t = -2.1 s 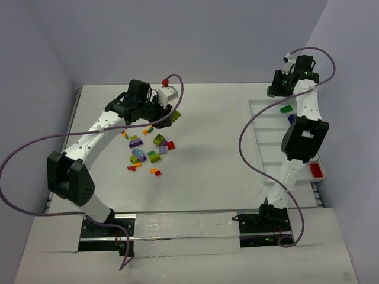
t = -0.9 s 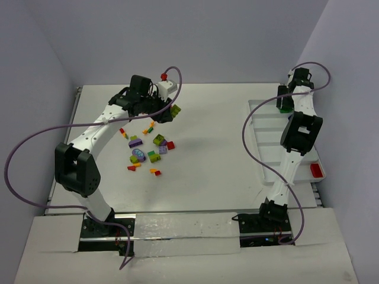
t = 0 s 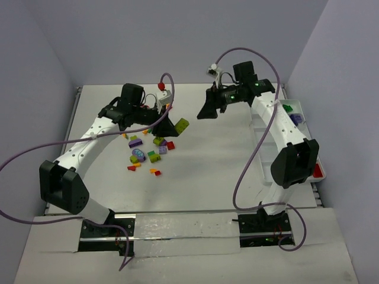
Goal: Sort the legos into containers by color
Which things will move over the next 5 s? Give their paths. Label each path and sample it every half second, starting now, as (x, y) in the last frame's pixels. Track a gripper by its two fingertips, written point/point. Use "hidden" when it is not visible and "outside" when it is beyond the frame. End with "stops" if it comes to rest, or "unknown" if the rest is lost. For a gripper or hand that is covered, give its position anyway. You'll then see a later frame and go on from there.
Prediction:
long lime brick: (181, 126) (184, 135) (190, 135) (205, 130) (283, 138) hidden hidden hidden (298, 150) stops
robot's left gripper: (177, 131)/(178, 134) (180, 140)/(181, 144) (182, 141)/(182, 145) (174, 131)/(180, 143) (161, 122)/(171, 133) (159, 122)/(170, 133) (158, 122)/(169, 133) (148, 120)/(162, 129) (135, 135)/(148, 144) (144, 135)/(154, 143) (151, 133)/(161, 140)
robot's right gripper: (198, 117)/(203, 110) (191, 136)/(191, 127) (188, 137)/(188, 133) (209, 131)/(210, 128) (284, 136)/(289, 135) (306, 145)/(312, 143) (306, 151)/(311, 149) (301, 151)/(315, 146) (255, 124)/(268, 117) (235, 126)/(248, 122) (235, 127)/(247, 123)

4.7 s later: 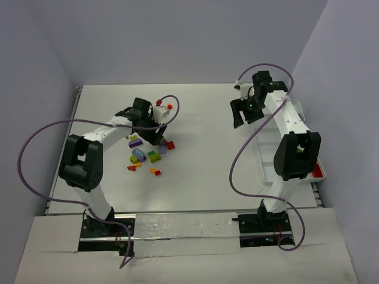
lime brick with dark marking: (159, 140) (160, 139) (160, 138) (160, 137) (160, 137) (159, 137) (159, 137) (165, 125) (174, 127) (171, 123) (170, 122)
purple brick: (163, 143) (165, 140) (165, 139) (165, 139) (165, 139) (165, 139) (165, 138) (171, 124) (180, 127) (176, 122) (175, 122)
robot's left gripper: (149, 136)/(159, 143) (153, 132)/(162, 138) (152, 128)/(164, 134) (155, 126)/(168, 131) (157, 134)/(166, 138) (158, 135)/(164, 137) (158, 136)/(163, 138) (164, 126)/(169, 127) (179, 130)/(180, 127) (174, 122)/(173, 119) (173, 124)/(172, 120)
robot's right gripper: (235, 127)/(248, 123) (235, 127)/(247, 123) (234, 129)/(247, 125) (234, 130)/(247, 126) (234, 130)/(247, 126) (234, 131)/(246, 126) (233, 131)/(245, 127) (218, 129)/(228, 123) (188, 123)/(194, 112) (181, 128)/(185, 117) (175, 131)/(178, 119)

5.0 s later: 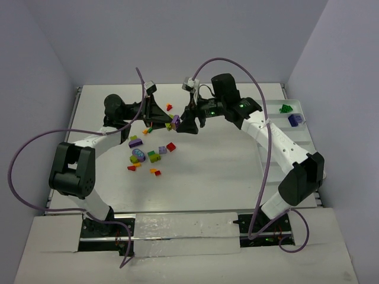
lime brick with dark marking: (170, 122) (170, 122) (153, 111) (157, 113) (161, 118) (158, 119) (157, 119) (157, 120) (166, 119) (166, 111) (169, 112)
purple brick: (175, 122) (175, 122) (183, 127) (238, 126) (277, 121) (283, 120) (285, 122) (286, 122) (287, 122) hidden hidden
robot's left gripper: (173, 124)/(172, 120) (173, 124)/(173, 120) (166, 120)/(165, 116) (153, 101)/(156, 99) (161, 114)/(166, 115) (159, 116)/(164, 117) (158, 117)/(163, 118) (157, 117)/(163, 118) (165, 117)/(170, 118) (167, 112)/(169, 109) (173, 114)/(173, 110)
robot's right gripper: (176, 130)/(180, 119) (173, 129)/(176, 121) (176, 129)/(178, 122) (236, 120)/(241, 117) (275, 122)/(282, 120) (280, 121)/(286, 119) (284, 124)/(291, 123) (286, 123)/(297, 121) (267, 113)/(279, 110) (203, 116)/(211, 109) (180, 122)/(187, 109)

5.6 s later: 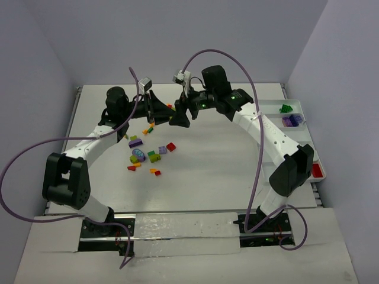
lime brick with dark marking: (172, 115) (172, 115) hidden hidden (284, 144) (288, 151) hidden hidden hidden hidden hidden
robot's left gripper: (176, 117)/(176, 113) (176, 121)/(176, 110) (150, 101)/(158, 94) (142, 105)/(158, 105) (141, 109)/(158, 110) (141, 110)/(158, 111) (141, 110)/(158, 111) (141, 110)/(158, 111) (134, 111)/(152, 115) (132, 141)/(143, 149) (144, 146)/(143, 161)
robot's right gripper: (169, 123)/(174, 109) (170, 122)/(173, 112) (203, 126)/(209, 118) (263, 134)/(273, 128) (278, 149)/(288, 143) (282, 155)/(292, 150) (287, 158)/(297, 153) (292, 158)/(304, 150) (283, 139)/(299, 129) (239, 125)/(254, 115) (233, 129)/(248, 120)

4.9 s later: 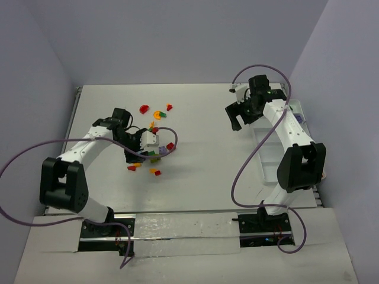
lime stepped brick: (155, 157) (155, 157) hidden hidden hidden (188, 137) (191, 138) (193, 139) (226, 132) (278, 146) (293, 150)
robot's left gripper: (143, 148)/(143, 162) (151, 146)/(145, 158) (157, 150)/(150, 161) (155, 154)/(148, 163) (156, 156)/(152, 162) (178, 132)/(179, 139) (188, 136)/(190, 143) (187, 137)/(189, 144) (180, 145)/(182, 151) (180, 140)/(183, 147) (181, 138)/(184, 145)
robot's right gripper: (233, 129)/(248, 120) (233, 134)/(248, 125) (233, 136)/(248, 127) (233, 137)/(248, 129) (228, 135)/(243, 128) (203, 127)/(212, 127) (188, 133)/(193, 133) (189, 134)/(192, 135) (224, 127)/(227, 128) (278, 144)/(285, 142) (290, 147)/(297, 146)

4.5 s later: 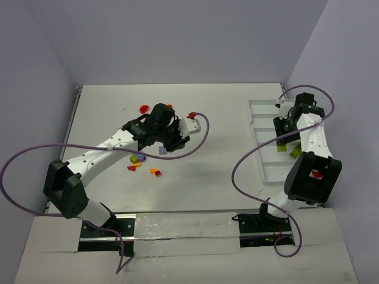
lime stepped brick: (282, 147) (293, 150) (291, 149) (290, 148) (288, 148) hidden hidden hidden hidden (288, 148) hidden
small green brick: hidden hidden hidden hidden (186, 130) (185, 124) (184, 124) (183, 122) (185, 122) (224, 110) hidden
robot's left gripper: (180, 140)/(183, 147) (181, 138)/(184, 145) (180, 137)/(183, 143) (179, 136)/(182, 142) (189, 132)/(192, 137) (183, 125)/(185, 122) (184, 126)/(184, 120) (184, 125)/(184, 118) (184, 125)/(184, 118) (158, 105)/(165, 94) (133, 98)/(150, 96)
robot's right gripper: (278, 144)/(285, 142) (290, 147)/(297, 146) (290, 147)/(297, 146) (286, 146)/(301, 143) (229, 131)/(237, 128) (210, 127)/(216, 118) (186, 125)/(193, 114) (185, 125)/(188, 119) (184, 124)/(186, 120) (225, 113)/(228, 111) (281, 111)/(286, 110)

